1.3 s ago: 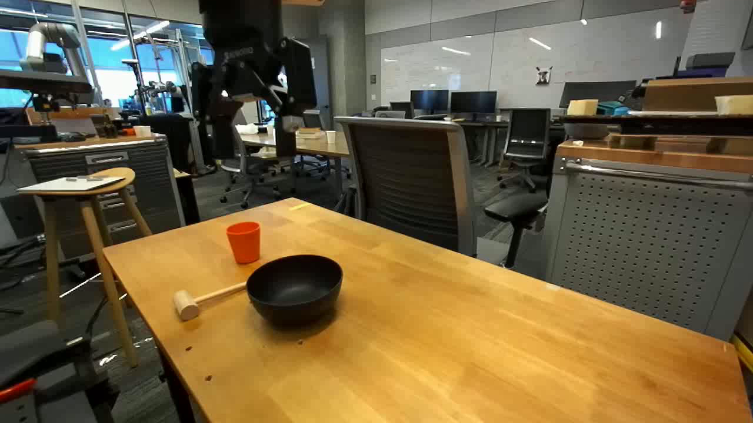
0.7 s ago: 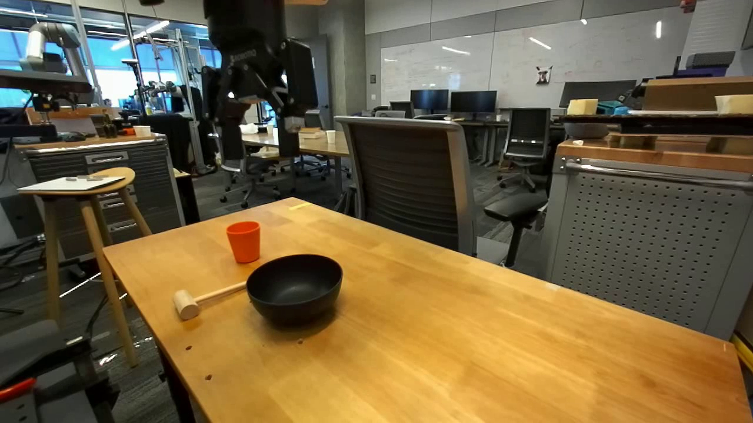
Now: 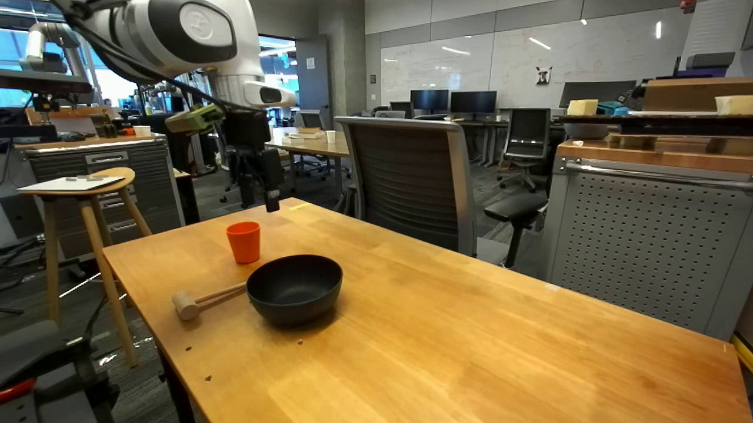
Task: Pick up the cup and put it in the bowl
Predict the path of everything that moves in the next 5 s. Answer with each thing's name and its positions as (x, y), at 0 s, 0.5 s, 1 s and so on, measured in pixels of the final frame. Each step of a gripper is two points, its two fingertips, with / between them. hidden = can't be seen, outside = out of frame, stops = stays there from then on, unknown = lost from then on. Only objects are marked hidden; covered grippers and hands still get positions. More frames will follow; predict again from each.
orange plastic cup: (244, 242) (244, 242) (244, 242) (244, 242) (250, 242) (294, 242) (312, 249) (288, 299) (284, 308) stops
black bowl: (294, 289) (294, 289) (294, 289) (294, 289) (294, 289) (301, 306) (304, 314) stops
gripper: (274, 210)/(251, 206) (266, 215)/(243, 210) (258, 239)/(235, 233) (257, 249)/(244, 247) (257, 248)/(256, 248) (311, 242)/(310, 242) (324, 253)/(322, 253) (292, 310)/(291, 309) (306, 327)/(295, 317) (341, 234)/(307, 230) (327, 149)/(284, 156)

